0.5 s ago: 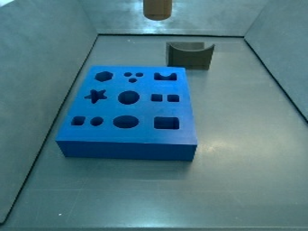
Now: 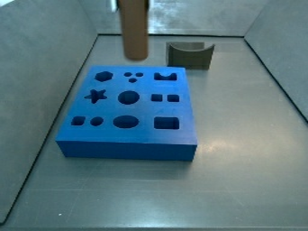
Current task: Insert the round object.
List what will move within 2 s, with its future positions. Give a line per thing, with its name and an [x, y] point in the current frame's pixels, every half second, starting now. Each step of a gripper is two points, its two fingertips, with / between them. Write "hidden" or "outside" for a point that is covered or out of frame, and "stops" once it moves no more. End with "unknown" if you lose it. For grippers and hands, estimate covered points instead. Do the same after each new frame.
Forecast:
brown cylinder: [134, 26] [120, 56] [122, 70] [124, 73] [127, 87]
robot gripper: [116, 12]/[149, 11] [103, 50]/[132, 49] [106, 63]/[133, 63] [109, 68]/[136, 68] [114, 82]/[139, 82]

